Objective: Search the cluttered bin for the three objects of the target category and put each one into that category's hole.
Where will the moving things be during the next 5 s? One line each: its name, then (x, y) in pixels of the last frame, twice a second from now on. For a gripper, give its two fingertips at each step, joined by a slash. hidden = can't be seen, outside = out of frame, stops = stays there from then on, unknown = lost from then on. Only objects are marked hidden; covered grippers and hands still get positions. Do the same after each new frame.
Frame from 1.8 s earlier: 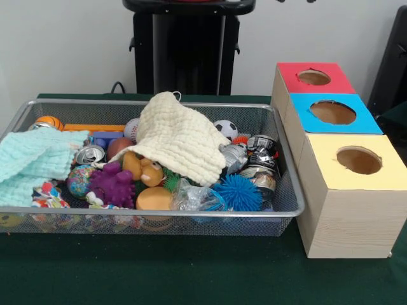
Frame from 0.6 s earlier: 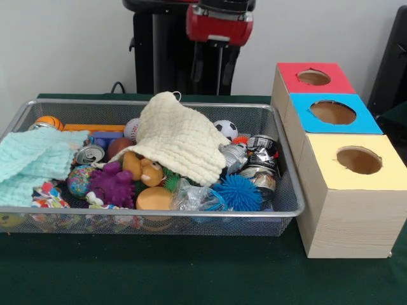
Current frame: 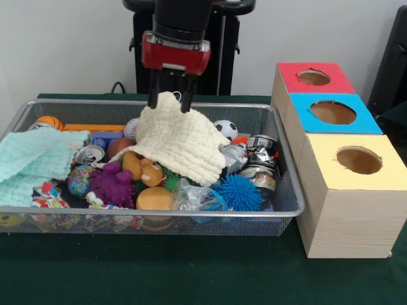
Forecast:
gripper: (181, 109)/(158, 106) (136, 127)/(110, 123) (100, 143)/(71, 138) (86, 166)/(54, 160) (121, 191)/(92, 188) (141, 202)/(116, 199) (104, 198)/(81, 193) (67, 184)/(44, 177) (52, 182)/(23, 173) (61, 183)/(32, 175) (87, 186)/(60, 179)

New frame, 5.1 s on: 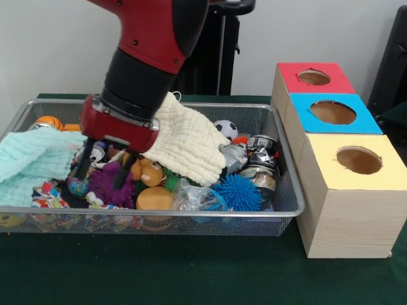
gripper: (103, 188)/(76, 181) (159, 188)/(134, 182) (162, 195)/(140, 191) (143, 204)/(122, 200) (124, 208)/(104, 204) (116, 209)/(98, 205) (112, 211)/(92, 207) (100, 211)/(79, 206) (97, 207)/(74, 202) (114, 203)/(91, 198) (119, 204)/(96, 199)

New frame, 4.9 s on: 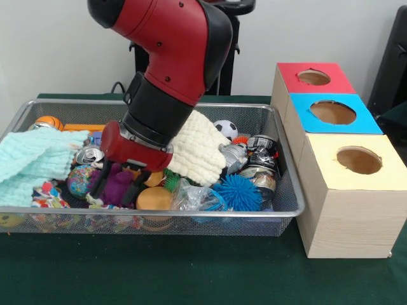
gripper: (119, 204)/(96, 199) (120, 207)/(99, 203) (122, 209)/(100, 206) (122, 205)/(102, 202) (112, 197)/(94, 192) (108, 205)/(88, 197) (92, 211)/(68, 202) (88, 214)/(62, 205) (109, 214)/(83, 207) (121, 212)/(95, 205) (123, 209)/(97, 202)

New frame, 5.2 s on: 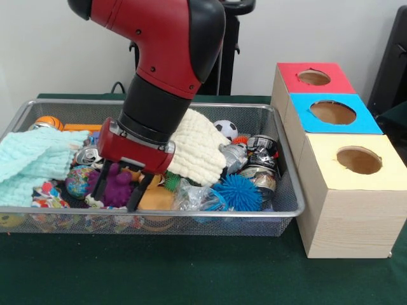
multicolored braided rope toy: (84, 210) (84, 210) (84, 210) (84, 210) (84, 210) (84, 210) (83, 210) (81, 210) (76, 210) (70, 210) (69, 210)
purple spiky rubber toy: (109, 188) (109, 188) (109, 188) (109, 188) (109, 189) (109, 190) (108, 190) (107, 190) (104, 190) (96, 191) (94, 193)
tan plush animal toy: (142, 173) (142, 173) (142, 174) (142, 174) (141, 174) (141, 175) (140, 175) (139, 175) (135, 175) (128, 175) (135, 176)
gripper: (124, 208)/(97, 201) (131, 205)/(105, 199) (137, 209)/(113, 204) (134, 208)/(110, 203) (127, 211)/(103, 206) (121, 213)/(99, 209) (116, 213)/(95, 209) (114, 214)/(93, 210) (100, 213)/(78, 209) (80, 215)/(56, 209) (74, 217)/(50, 211)

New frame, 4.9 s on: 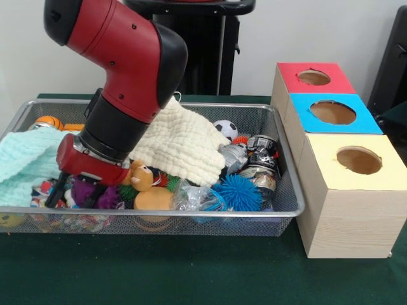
gripper: (74, 216)/(51, 211) (73, 219)/(48, 213) (71, 220)/(46, 214) (69, 222)/(44, 216) (66, 224)/(39, 219) (63, 226)/(37, 221) (63, 227)/(36, 222) (63, 227)/(38, 222) (60, 228)/(59, 228) (60, 228)/(60, 228) (63, 224)/(63, 224)

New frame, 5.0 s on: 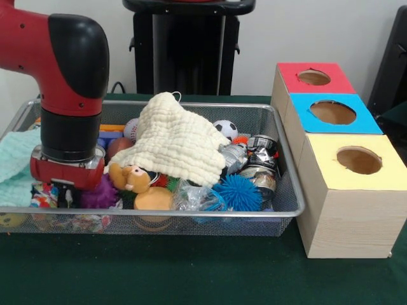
multicolored braided rope toy: (69, 208) (83, 197) (93, 186) (93, 183) (95, 174) (105, 147) (106, 115) (109, 87) (158, 83) (198, 83) (228, 85)
purple spiky rubber toy: (97, 192) (109, 184) (115, 174) (111, 172) (107, 175) (106, 192) stops
tan plush animal toy: (131, 178) (139, 175) (143, 173) (141, 173) (137, 175) (131, 179) stops
gripper: (63, 224)/(63, 224) (83, 210)/(83, 210) (93, 198)/(93, 198) (91, 193)/(91, 193) (92, 183)/(92, 183) (101, 146)/(101, 146) (100, 118)/(100, 118) (102, 91)/(102, 91) (148, 86)/(148, 86) (192, 87)/(192, 87) (226, 89)/(226, 89)

